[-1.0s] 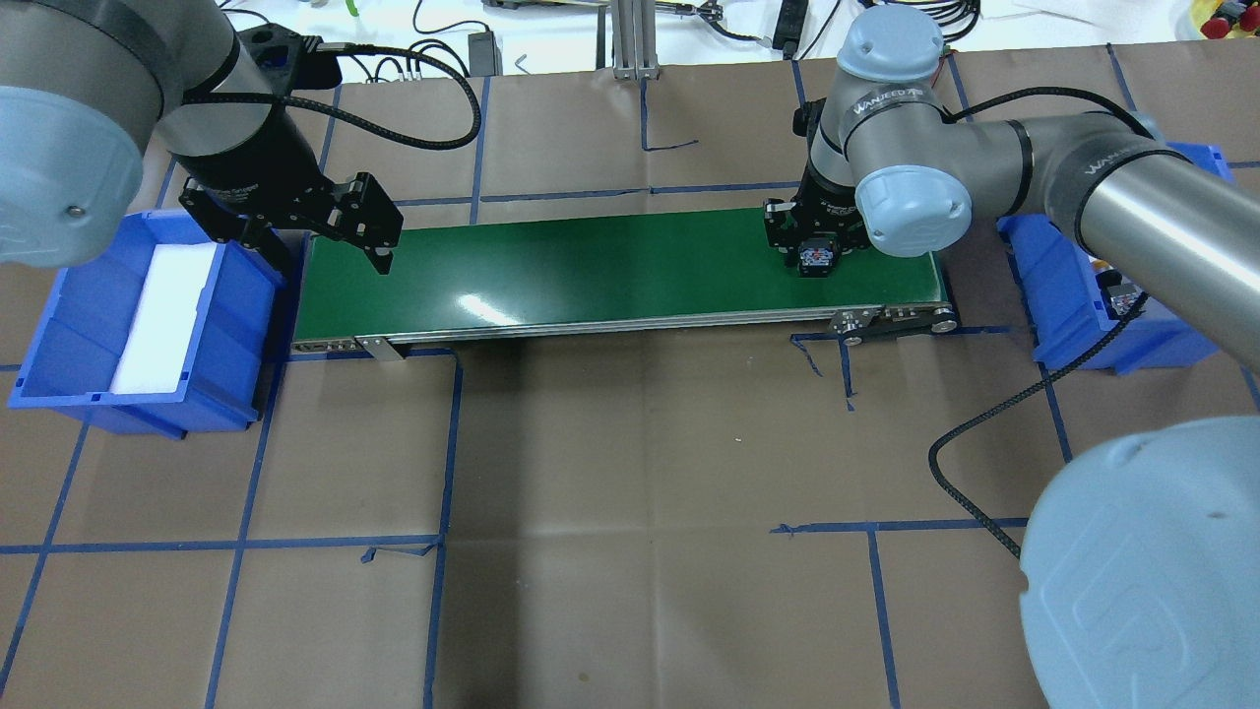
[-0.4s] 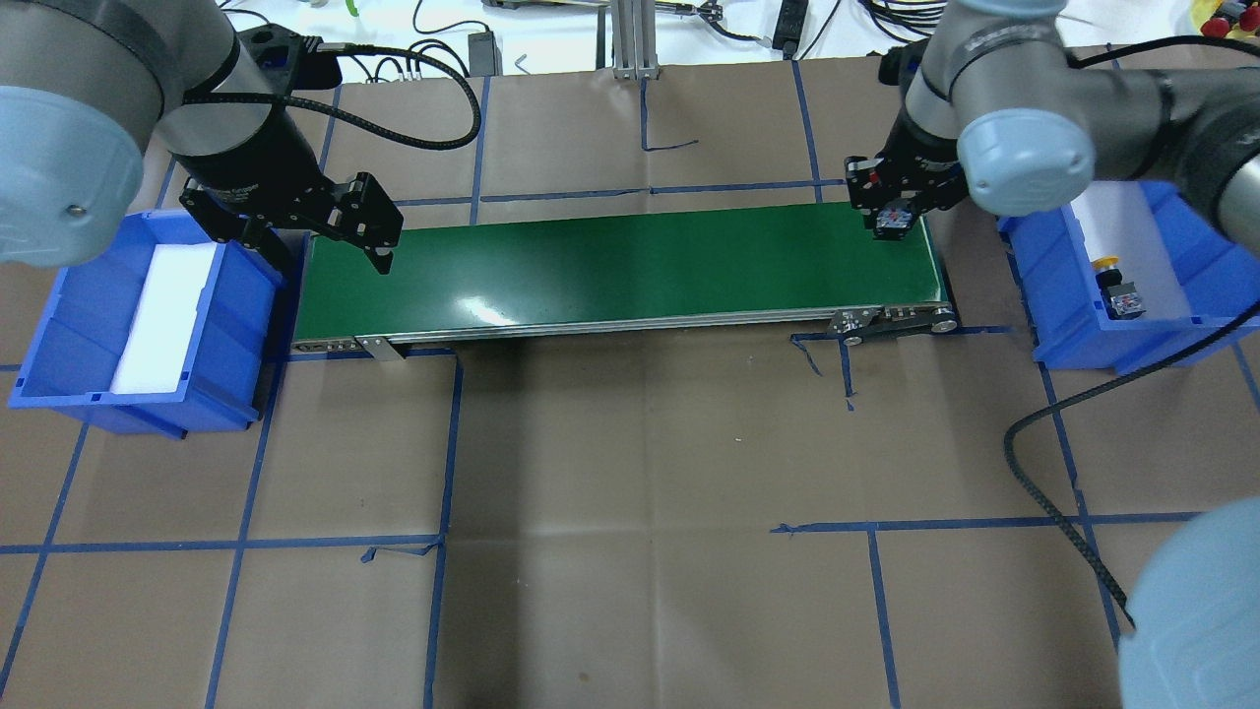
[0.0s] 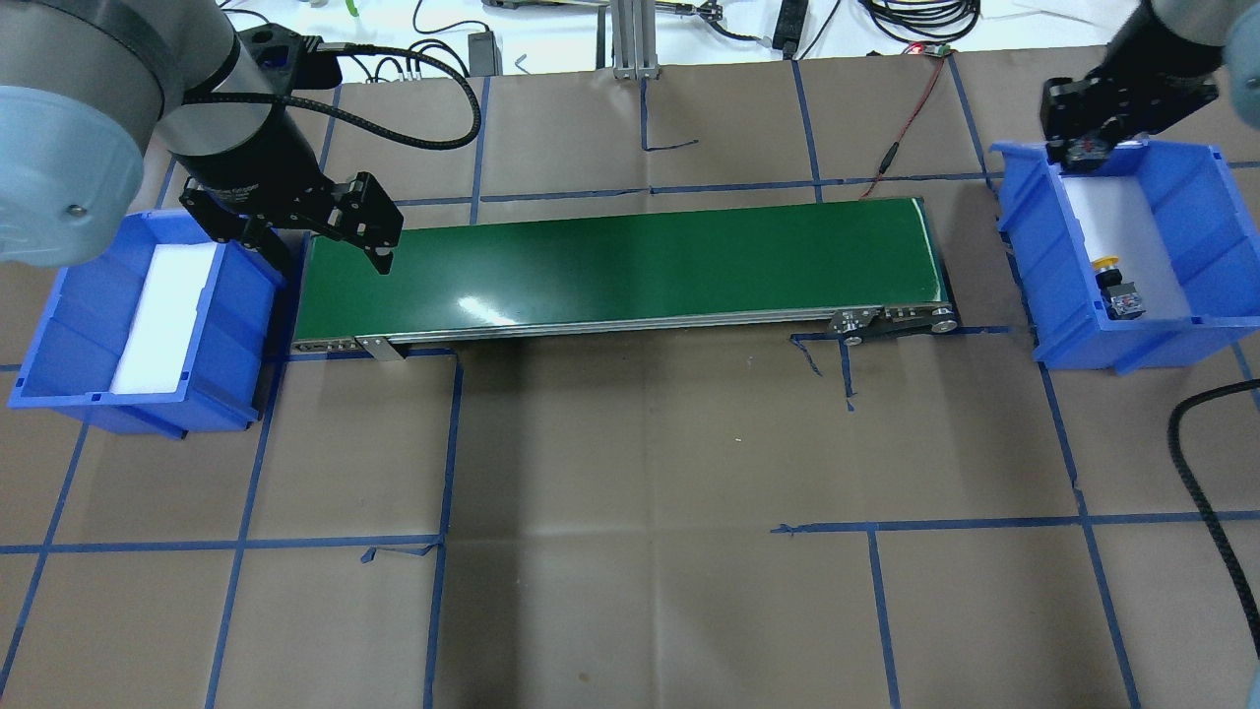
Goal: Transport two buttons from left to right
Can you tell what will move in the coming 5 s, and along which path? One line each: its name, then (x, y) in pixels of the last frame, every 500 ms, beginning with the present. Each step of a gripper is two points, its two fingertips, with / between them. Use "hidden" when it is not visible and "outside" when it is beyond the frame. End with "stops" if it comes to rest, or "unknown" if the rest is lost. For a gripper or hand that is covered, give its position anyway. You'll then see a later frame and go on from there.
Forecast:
red-capped push button: (1085, 146) (1112, 157) (1140, 169) (1127, 191) (1098, 213) stops
robot's right gripper: (1050, 155)/(1090, 153) (1151, 166)/(1190, 164) (1143, 168)/(1178, 164) (1110, 200)/(1142, 197) (1081, 222)/(1111, 219) (1073, 219)/(1114, 215) (1086, 198)/(1145, 191) (1125, 161)/(1208, 152) (1084, 122)/(1184, 123) (912, 172)/(1021, 182) (839, 221)/(944, 228)

